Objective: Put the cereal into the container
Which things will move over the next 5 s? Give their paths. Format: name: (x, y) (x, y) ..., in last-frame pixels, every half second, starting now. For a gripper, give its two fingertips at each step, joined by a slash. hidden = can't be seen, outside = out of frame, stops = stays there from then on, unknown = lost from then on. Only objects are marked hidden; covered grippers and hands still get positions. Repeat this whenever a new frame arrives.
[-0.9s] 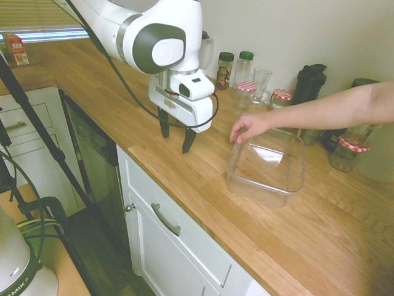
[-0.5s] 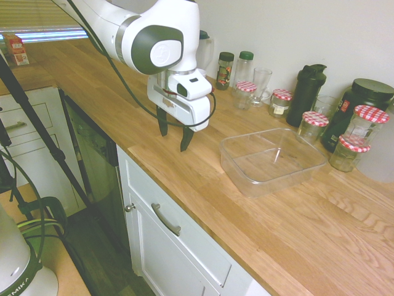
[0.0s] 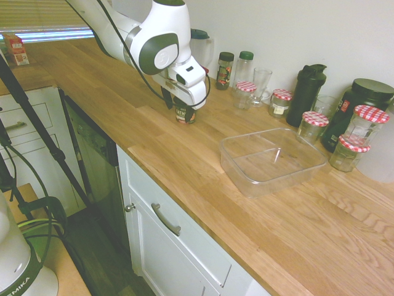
dark oatmeal cup: (185, 110) (185, 110) (188, 110) (188, 108) (197, 104) (214, 103) (258, 114) (278, 137) (272, 160) (269, 161) (267, 161)
robot gripper: (170, 109)/(187, 121) (170, 109)/(189, 119) (177, 108)/(196, 118) (177, 108)/(197, 116) (187, 104)/(206, 112) (204, 102)/(223, 111) (246, 111)/(269, 123) (265, 132)/(288, 146) (260, 153)/(281, 169) (257, 152)/(277, 169) (255, 152)/(273, 169)

